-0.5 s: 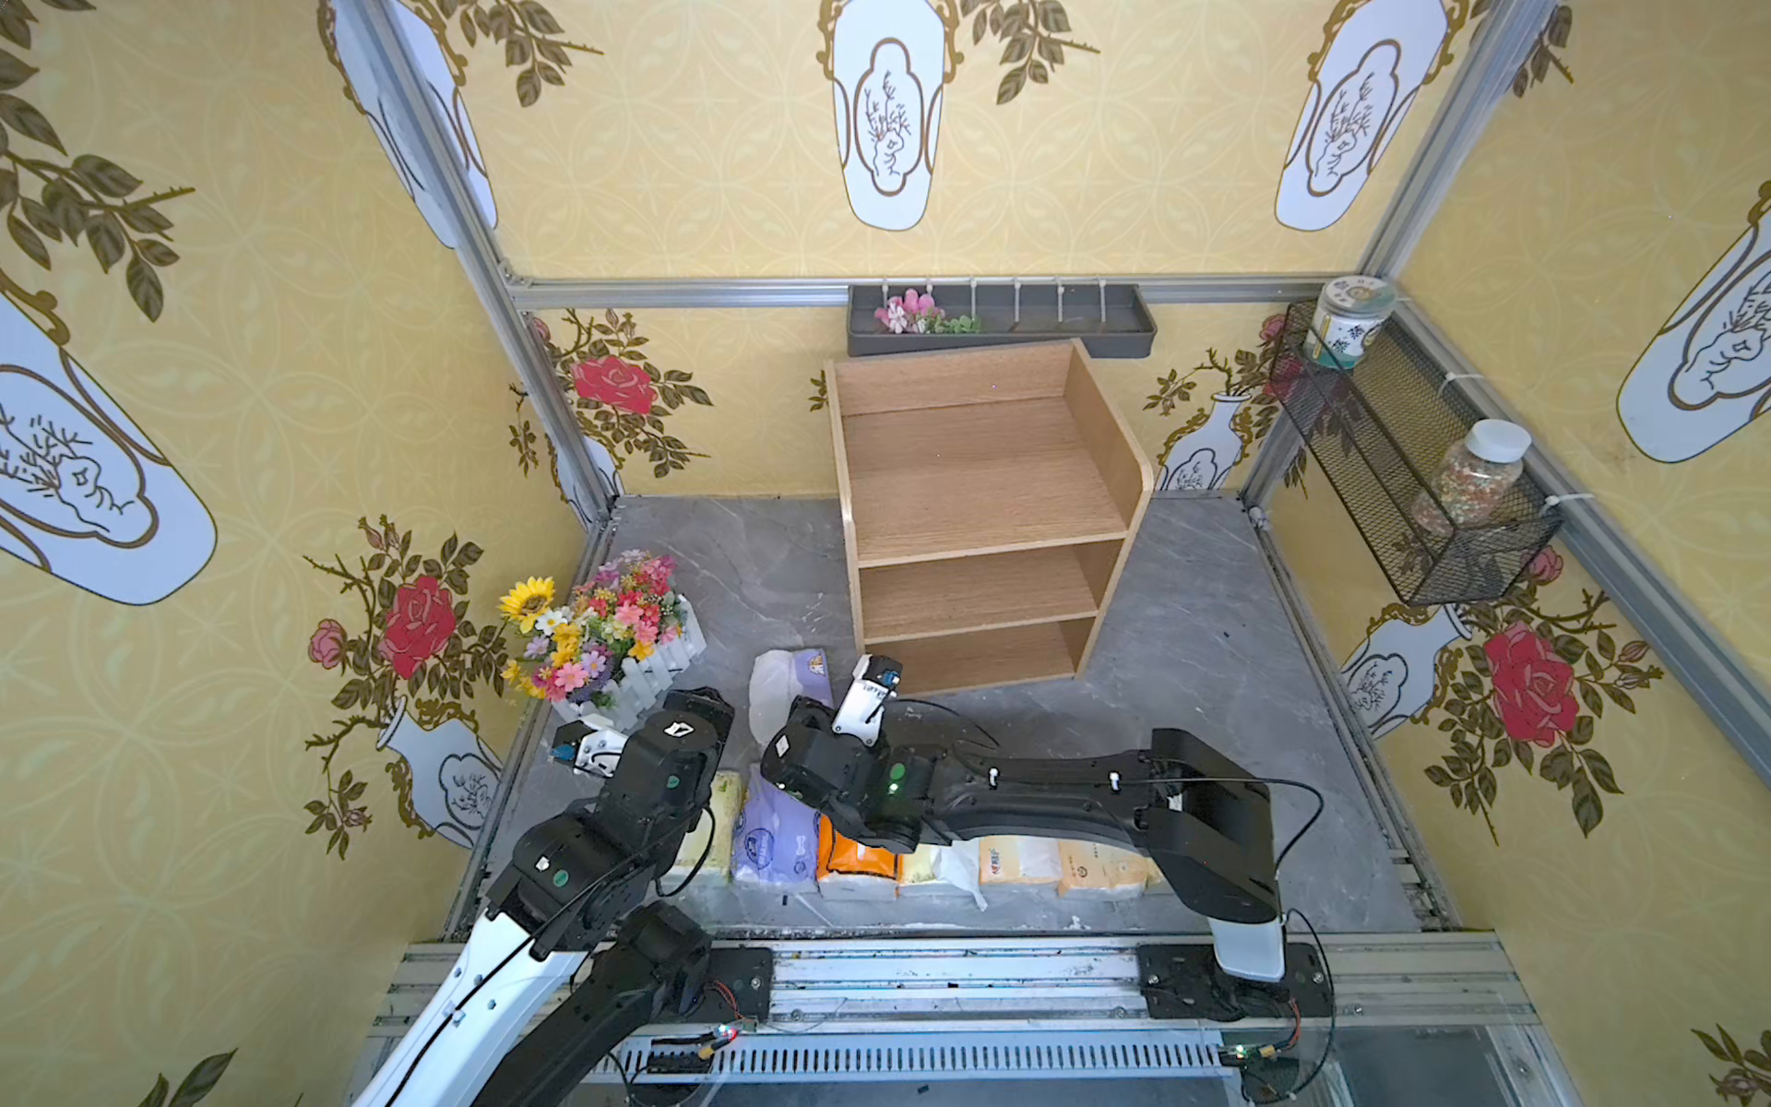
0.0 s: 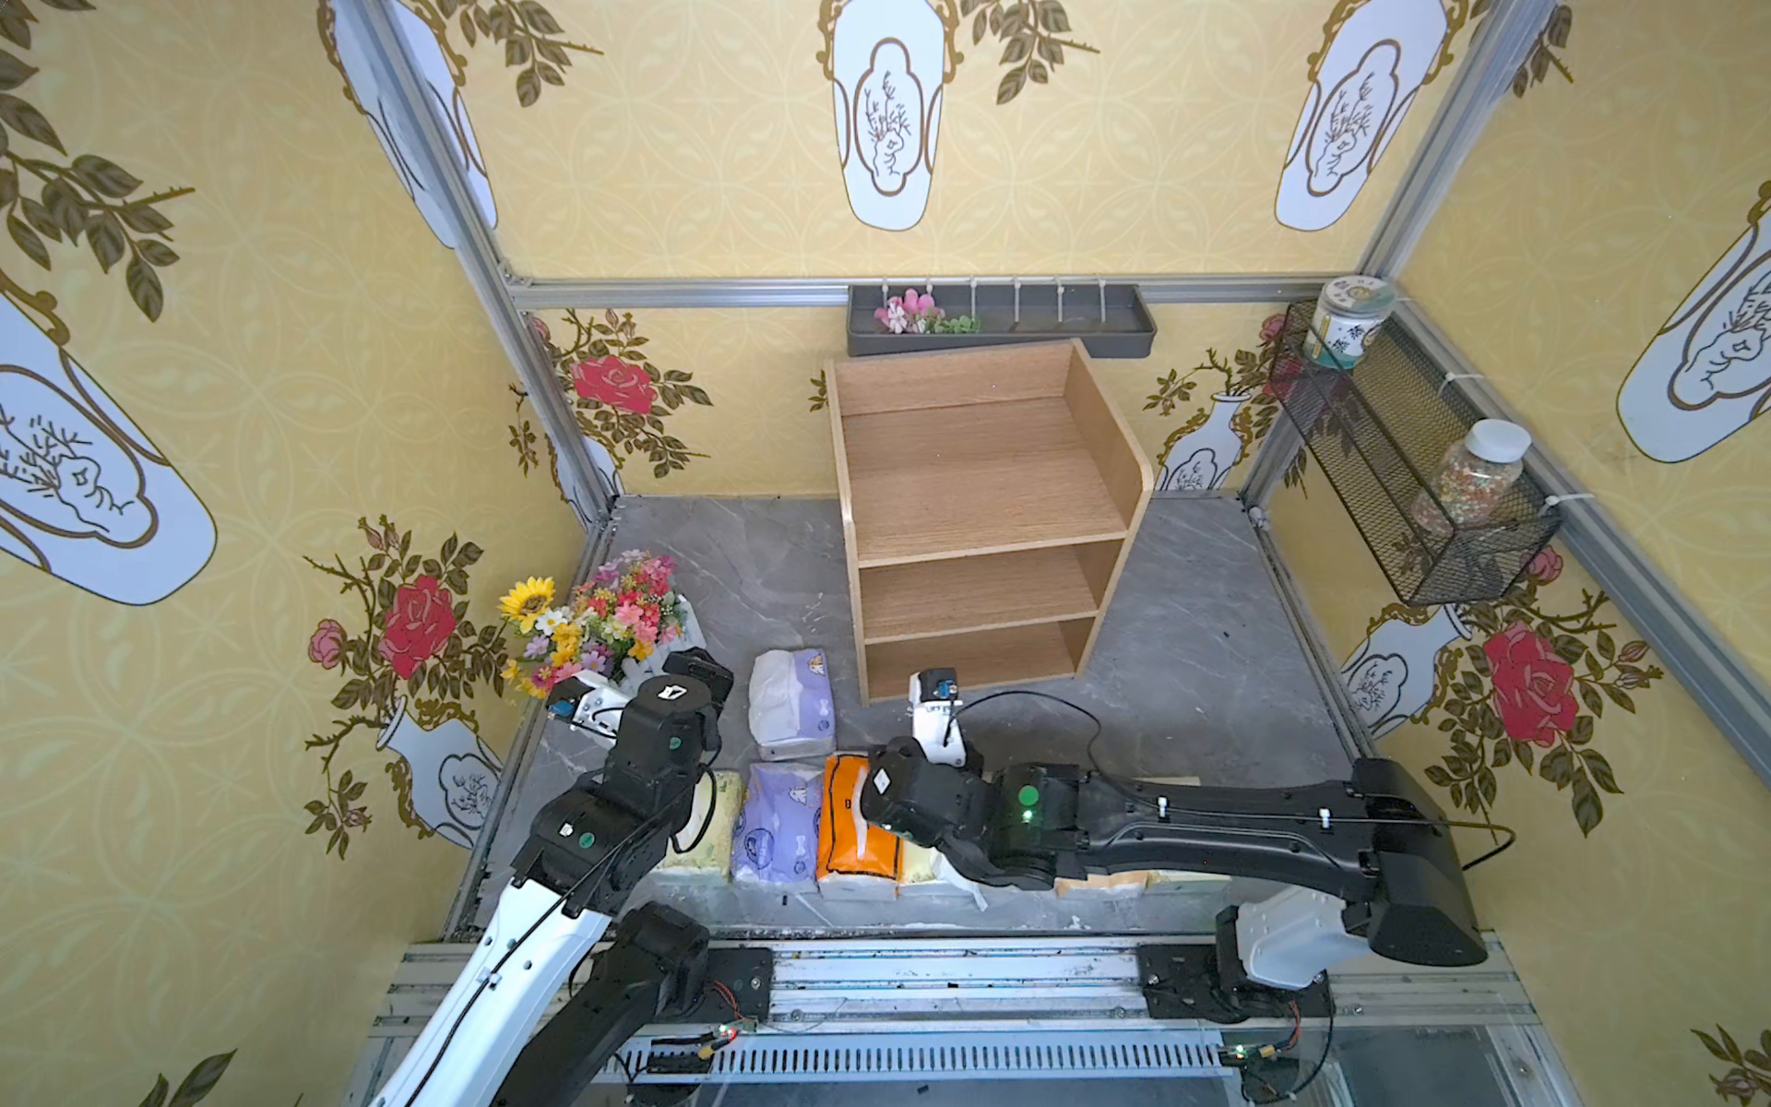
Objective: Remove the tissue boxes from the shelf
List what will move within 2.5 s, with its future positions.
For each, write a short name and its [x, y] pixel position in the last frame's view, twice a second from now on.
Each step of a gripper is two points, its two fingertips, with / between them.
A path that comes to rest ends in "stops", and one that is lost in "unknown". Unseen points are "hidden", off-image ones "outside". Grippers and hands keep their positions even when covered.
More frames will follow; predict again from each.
robot's left gripper: [669, 721]/[702, 652] [652, 674]/[696, 613] [635, 649]/[696, 604] [634, 680]/[703, 653] [649, 685]/[716, 665] [654, 677]/[722, 662]
robot's right gripper: [871, 749]/[924, 746] [1078, 693]/[1146, 725] [1199, 651]/[1274, 690] [1176, 689]/[1249, 712] [1155, 680]/[1223, 693] [1151, 670]/[1219, 682]

